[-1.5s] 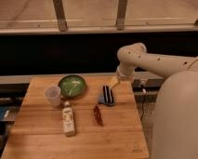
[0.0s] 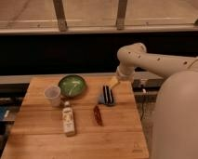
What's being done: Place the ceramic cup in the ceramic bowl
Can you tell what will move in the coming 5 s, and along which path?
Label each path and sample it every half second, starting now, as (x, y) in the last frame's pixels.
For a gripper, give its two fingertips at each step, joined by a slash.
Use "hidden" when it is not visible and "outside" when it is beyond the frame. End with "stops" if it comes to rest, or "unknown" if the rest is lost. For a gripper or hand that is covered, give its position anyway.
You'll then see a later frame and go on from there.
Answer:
robot's right gripper: (111, 89)/(128, 82) (111, 89)/(128, 82) (108, 86)/(125, 79) (90, 81)/(106, 72) (76, 82)/(91, 71) (76, 82)/(90, 71) (66, 80)/(80, 68) (56, 83)/(68, 69) (50, 87)/(61, 73) (50, 87)/(61, 74) (51, 90)/(63, 78)

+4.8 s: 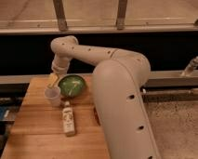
translucent white cup: (53, 96) (53, 96) (53, 96) (54, 96) (51, 93) (49, 87) (47, 76) (55, 74) (64, 77) (68, 79) (71, 81)
robot's right gripper: (51, 88)/(62, 75) (52, 91)/(64, 80) (52, 93)/(64, 84) (55, 93)/(60, 88) (56, 89)/(57, 88) (50, 84)/(50, 83) (48, 72)/(49, 71) (58, 70)/(59, 69) (67, 75)/(68, 74) (72, 76)/(73, 75) (75, 78)/(75, 77)

